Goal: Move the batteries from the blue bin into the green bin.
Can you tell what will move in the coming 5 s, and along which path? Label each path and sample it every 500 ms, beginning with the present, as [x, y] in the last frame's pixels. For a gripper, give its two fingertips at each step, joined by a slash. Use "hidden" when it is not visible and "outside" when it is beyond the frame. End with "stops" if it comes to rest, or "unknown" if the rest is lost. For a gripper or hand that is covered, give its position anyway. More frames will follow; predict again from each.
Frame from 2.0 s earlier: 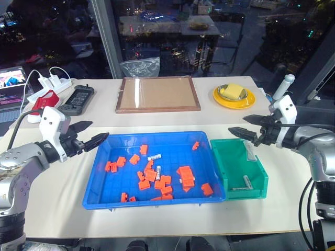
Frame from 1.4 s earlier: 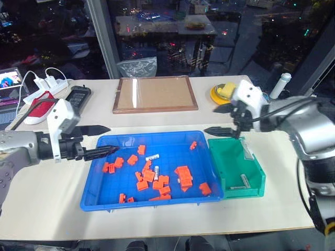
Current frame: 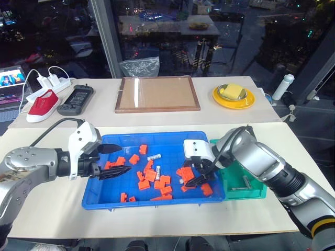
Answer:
white AA battery: [186, 179] [186, 179] [186, 179] [186, 179] [186, 179] [186, 179] [185, 177] [185, 177] [185, 176] [183, 174] [183, 173]
stack of orange blocks: [188, 176] [188, 157] [189, 149] [186, 150] stops
left gripper: [122, 148]/[131, 167] [124, 149]/[133, 168] [125, 144]/[135, 163] [126, 138]/[137, 156] [133, 142]/[141, 162] stops
right gripper: [183, 166]/[185, 186] [184, 146]/[184, 164] [187, 138]/[184, 155] [189, 130]/[188, 152] [188, 165]/[190, 181] [186, 173]/[188, 183] [187, 172]/[188, 176] [190, 165]/[190, 175] [188, 167]/[189, 177] [188, 168]/[189, 170] [187, 165]/[189, 169]

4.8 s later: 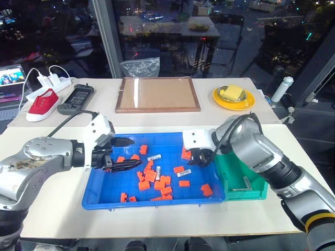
white AA battery: [183, 173] [183, 173] [183, 173] [183, 173] [183, 173] [182, 173] [182, 171] [198, 144] [218, 143] [229, 165] [225, 163]
small orange block: [178, 170] [178, 170] [178, 170] [178, 170] [178, 170] [178, 170] [173, 159] [171, 153] [170, 152] stops
left gripper: [135, 142]/[143, 162] [134, 144]/[143, 164] [133, 145]/[142, 164] [132, 144]/[142, 163] [134, 146]/[143, 165] [132, 146]/[141, 166] [120, 150]/[129, 171] [103, 154]/[111, 177] [97, 150]/[104, 172] [93, 141]/[101, 162] [81, 149]/[91, 168]
right gripper: [188, 163]/[189, 164] [185, 168]/[188, 176] [183, 167]/[186, 178] [183, 158]/[185, 171] [188, 165]/[193, 175] [184, 170]/[189, 177] [184, 170]/[187, 174] [201, 144]/[203, 148] [222, 142]/[222, 146] [238, 155]/[236, 164] [194, 137]/[193, 155]

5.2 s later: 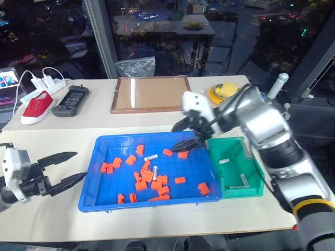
white AA battery: [150, 157] [150, 157] [150, 157] [151, 157] [159, 152] [192, 151] [224, 151] hidden hidden hidden [227, 164]
left gripper: [77, 153]/[88, 173] [74, 158]/[85, 175] [78, 157]/[89, 174] [81, 159]/[92, 176] [85, 159]/[96, 176] [94, 153]/[103, 170] [102, 147]/[111, 165] [103, 149]/[111, 167] [101, 151]/[109, 170] stops
right gripper: [171, 131]/[171, 150] [158, 144]/[157, 162] [155, 151]/[153, 163] [153, 153]/[152, 160] [160, 150]/[159, 154] [193, 150]/[192, 154] [226, 151]/[225, 154] [210, 155]/[209, 162] [175, 157]/[175, 171] [150, 166]/[151, 182] [148, 170]/[147, 182]

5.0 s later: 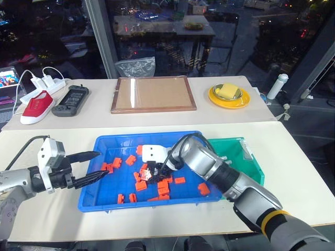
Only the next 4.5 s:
white AA battery: [150, 175] [156, 172] [156, 172] [156, 172] [156, 172] [180, 157] [210, 139] [234, 150] [233, 179] [237, 184]
large orange block: [146, 175] [128, 165] [113, 180] [113, 180] [113, 180] [113, 180] stops
small orange block: [163, 184] [163, 184] [163, 184] [163, 184] [163, 184] [166, 184] [169, 184] stops
small orange block: [167, 178] [167, 178] [167, 178] [167, 178] [167, 178] [171, 178] [175, 178] stops
left gripper: [100, 153]/[109, 172] [98, 153]/[107, 171] [98, 155]/[107, 173] [102, 154]/[110, 173] [106, 153]/[114, 173] [110, 148]/[117, 167] [116, 142]/[122, 161] [122, 136]/[127, 154] [120, 129]/[128, 145] [109, 121]/[121, 133]
right gripper: [148, 170]/[147, 182] [131, 161]/[129, 170] [120, 162]/[117, 177] [139, 164]/[136, 178] [157, 167]/[155, 180] [184, 155]/[182, 163] [216, 138]/[214, 144] [240, 144]/[237, 151] [236, 141]/[231, 155] [235, 107]/[222, 122]

